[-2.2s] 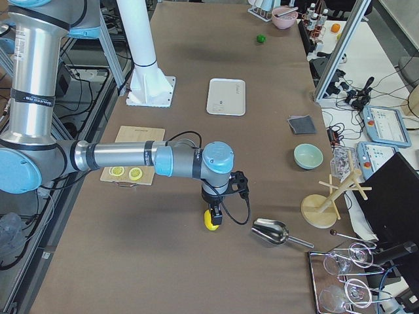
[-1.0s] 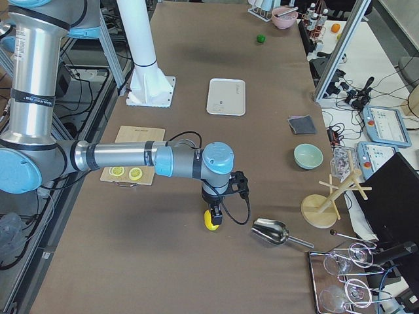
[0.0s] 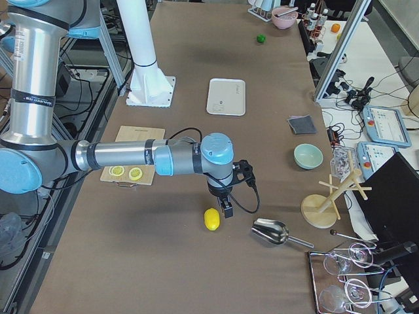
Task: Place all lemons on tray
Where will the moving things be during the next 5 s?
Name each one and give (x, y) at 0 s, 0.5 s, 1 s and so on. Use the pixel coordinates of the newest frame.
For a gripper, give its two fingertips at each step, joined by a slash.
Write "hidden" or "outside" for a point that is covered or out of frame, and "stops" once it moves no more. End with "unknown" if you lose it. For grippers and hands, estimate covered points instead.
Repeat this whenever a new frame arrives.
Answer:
green lime: (261, 39) (261, 39) (261, 39) (261, 39) (261, 39) (261, 39) (261, 39) (261, 39) (263, 39) (265, 39) (251, 59)
robot's left gripper: outside outside (256, 2)/(249, 8) (259, 12)/(253, 18) (264, 23)/(256, 29) (264, 31)/(256, 37) (262, 35)/(254, 41) (262, 36)/(256, 42) (264, 38)/(260, 41) (266, 39)/(263, 42) (252, 61)/(249, 62)
robot's right gripper: (219, 192)/(227, 214) (226, 188)/(232, 210) (230, 182)/(234, 204) (233, 175)/(235, 195) (233, 172)/(235, 191) stops

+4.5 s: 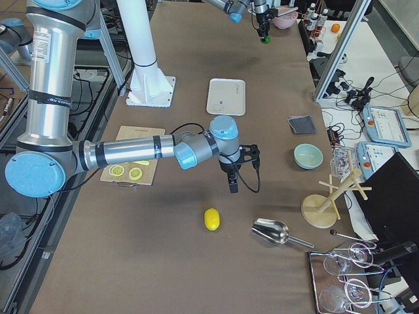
green lime: (265, 39) (250, 61) (241, 74) (233, 87) (231, 93) stops
robot's left gripper: (265, 40)/(262, 43) (251, 62)/(249, 63) (241, 74)/(239, 76) (234, 83)/(232, 85) (240, 74)/(235, 76) (245, 64)/(240, 66) stops
robot's right gripper: (233, 172)/(235, 191) (233, 172)/(235, 191) (233, 172)/(235, 191) (233, 172)/(235, 191) (230, 175)/(234, 194) (214, 188)/(222, 206) (207, 194)/(222, 207) (203, 210)/(223, 217) (206, 217)/(227, 221) (205, 217)/(226, 221) (206, 214)/(226, 218)

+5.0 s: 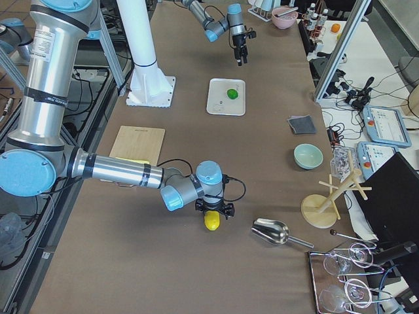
yellow lemon: (211, 219) (211, 219) (212, 219) (218, 206) (225, 170) (225, 144) (225, 120) (225, 99) stops
robot's left gripper: (245, 65)/(240, 67) (245, 65)/(240, 67) (244, 65)/(240, 67) (244, 65)/(239, 67) (244, 65)/(239, 67) (247, 61)/(241, 64) (247, 60)/(241, 63) (247, 59)/(241, 62) (254, 39)/(248, 43) (259, 10)/(252, 14) (248, 2)/(242, 7)
robot's right gripper: (206, 214)/(226, 217) (203, 217)/(223, 220) (204, 220)/(220, 223) (214, 200)/(226, 207) (222, 154)/(228, 165) (224, 110)/(224, 120) (225, 92)/(223, 101) (233, 92)/(231, 104) (235, 121)/(237, 134) (231, 162)/(237, 178) (213, 205)/(218, 227)

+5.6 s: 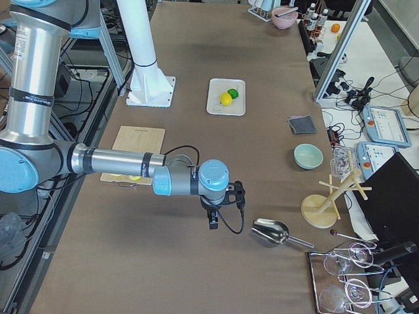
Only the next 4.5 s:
robot's left gripper: (242, 0)/(237, 5) outside/(232, 0) outside stops
robot's right gripper: (210, 200)/(212, 223) (211, 184)/(210, 206) (208, 183)/(207, 205) (207, 183)/(206, 205) stops

